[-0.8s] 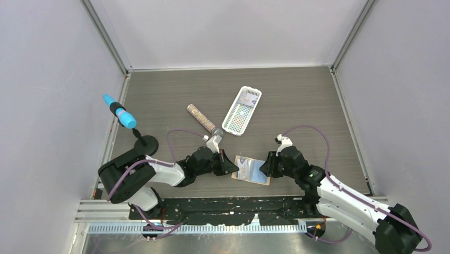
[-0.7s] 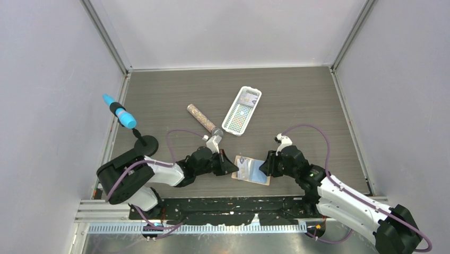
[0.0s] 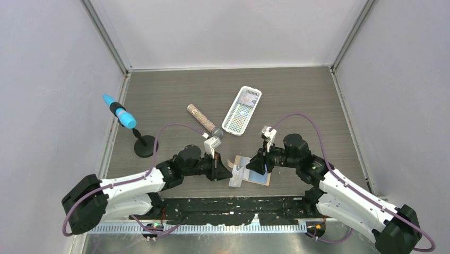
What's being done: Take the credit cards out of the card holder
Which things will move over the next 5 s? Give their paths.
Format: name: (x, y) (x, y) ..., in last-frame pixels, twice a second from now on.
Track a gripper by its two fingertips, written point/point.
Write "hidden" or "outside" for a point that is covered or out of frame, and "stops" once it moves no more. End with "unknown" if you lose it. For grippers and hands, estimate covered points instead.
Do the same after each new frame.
silver credit card: (237, 176) (237, 180) (237, 177) (239, 163) (241, 144) (244, 124) (247, 104) (248, 99) (248, 99) (249, 98) hidden
robot's left gripper: (232, 174)/(232, 174) (232, 179)/(232, 179) (232, 179)/(232, 179) (220, 168)/(232, 177) (200, 151)/(217, 162) (185, 157)/(202, 169) (178, 156)/(196, 168) (176, 156)/(194, 168) stops
robot's right gripper: (246, 166)/(250, 161) (241, 174)/(242, 168) (240, 175)/(240, 174) (242, 164)/(242, 163) (252, 117)/(252, 117) (253, 93)/(253, 93) (253, 93)/(254, 94) (253, 93)/(256, 95) (257, 90)/(261, 92) (242, 97)/(242, 97) (239, 105)/(240, 105)

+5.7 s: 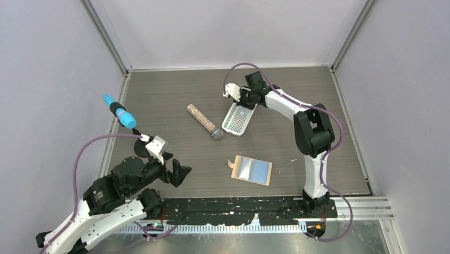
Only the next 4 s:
robot's left gripper: (174, 155)/(191, 167) (173, 154)/(191, 166) (173, 154)/(191, 166) (172, 154)/(191, 166) (172, 154)/(191, 165) (172, 153)/(191, 164) (168, 146)/(187, 156) stops
robot's right gripper: (242, 105)/(242, 105) (243, 110)/(243, 110) (244, 106)/(244, 106) (246, 103)/(246, 103) (245, 104)/(245, 104) (233, 99)/(233, 99) (228, 127)/(240, 116) (248, 146)/(265, 137) (259, 143)/(276, 136)

